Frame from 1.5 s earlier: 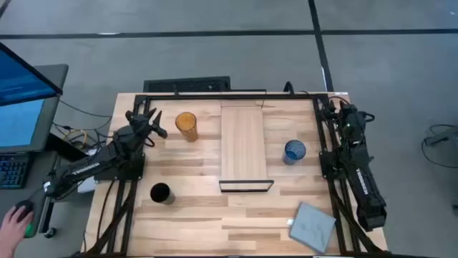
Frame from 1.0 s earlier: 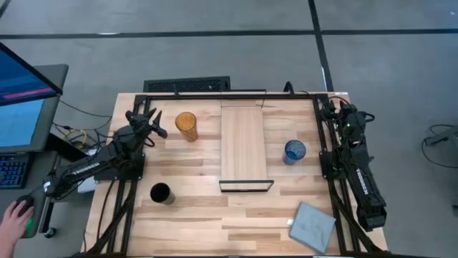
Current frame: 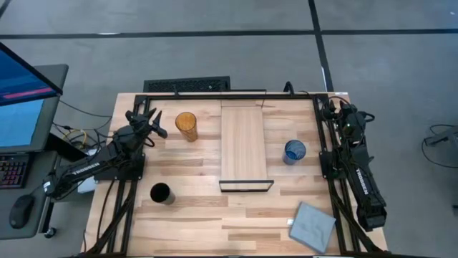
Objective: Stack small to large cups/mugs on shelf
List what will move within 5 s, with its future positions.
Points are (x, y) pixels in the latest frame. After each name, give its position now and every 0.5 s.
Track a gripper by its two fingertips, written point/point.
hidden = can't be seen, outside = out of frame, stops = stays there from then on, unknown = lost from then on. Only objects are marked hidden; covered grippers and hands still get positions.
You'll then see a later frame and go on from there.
robot's left gripper: (157, 108)/(162, 111) (157, 108)/(162, 111) (157, 108)/(162, 111) (157, 108)/(162, 111) (158, 109)/(162, 111) (157, 108)/(162, 110) (155, 107)/(163, 111) (155, 105)/(164, 110) (159, 98)/(167, 106) (173, 95)/(181, 103) (179, 102)/(185, 110)

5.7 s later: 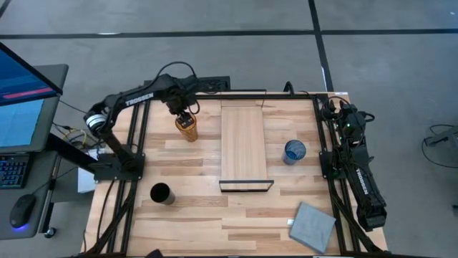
amber plastic cup: (187, 126) (187, 125) (190, 119) (203, 106) (219, 107) (233, 115) (234, 115) (235, 116) (235, 115) (237, 114) (239, 114)
robot's left gripper: (179, 113)/(184, 121) (182, 115)/(182, 117) (188, 111)/(188, 111) (199, 97)/(199, 97) (217, 98)/(217, 98) (231, 105)/(231, 105) (234, 102)/(234, 103) (234, 107)/(234, 107) stops

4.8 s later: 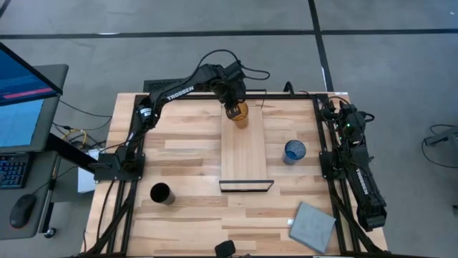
robot's left gripper: (236, 104)/(236, 106) (235, 103)/(237, 107) (239, 101)/(240, 106) (239, 99)/(241, 104) (238, 95)/(242, 104) (231, 72)/(234, 84) (212, 48)/(215, 62) (185, 61)/(191, 72) (172, 88)/(179, 97) (174, 101)/(180, 108) (175, 113)/(176, 123)
robot's right gripper: (330, 100)/(339, 101) (330, 100)/(339, 101) (330, 100)/(339, 101) (330, 100)/(339, 101) (330, 100)/(339, 101) (330, 100)/(339, 101) (329, 100)/(337, 101) (321, 101)/(328, 100) (327, 91)/(335, 87) (326, 91)/(334, 88) (325, 93)/(332, 90)

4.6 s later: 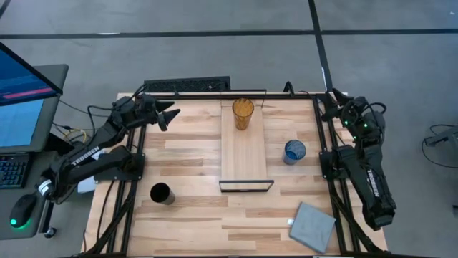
robot's left gripper: (174, 101)/(180, 109) (174, 115)/(175, 124) (169, 107)/(174, 113) (168, 103)/(175, 109) (174, 109)/(181, 112) (181, 135)/(178, 140) (172, 138)/(172, 146) (157, 161)/(160, 171) (159, 166)/(161, 178) (162, 180)/(163, 192) (157, 180)/(158, 191)

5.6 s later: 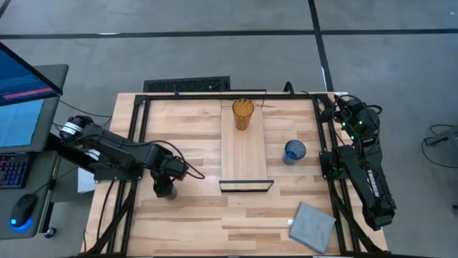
black cup: (165, 189) (180, 171) (204, 144) (225, 133) (236, 139) (238, 141) (238, 142) stops
robot's left gripper: (164, 180)/(164, 180) (177, 162)/(177, 162) (200, 132)/(200, 132) (223, 123)/(223, 123) (236, 130)/(236, 130) (238, 131)/(238, 131) (237, 134)/(237, 134) stops

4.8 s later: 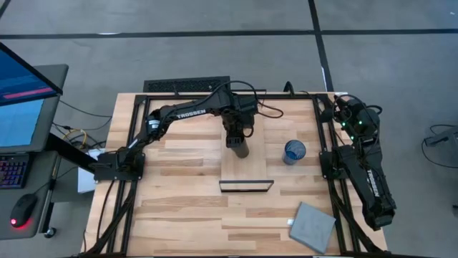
robot's left gripper: (237, 135)/(237, 135) (236, 134)/(236, 136) (236, 133)/(236, 138) (235, 132)/(235, 137) (235, 133)/(236, 138) (234, 131)/(235, 136) (236, 125)/(237, 130) (237, 124)/(238, 129) (248, 127)/(248, 133) (246, 134)/(246, 139) (247, 138)/(247, 143)

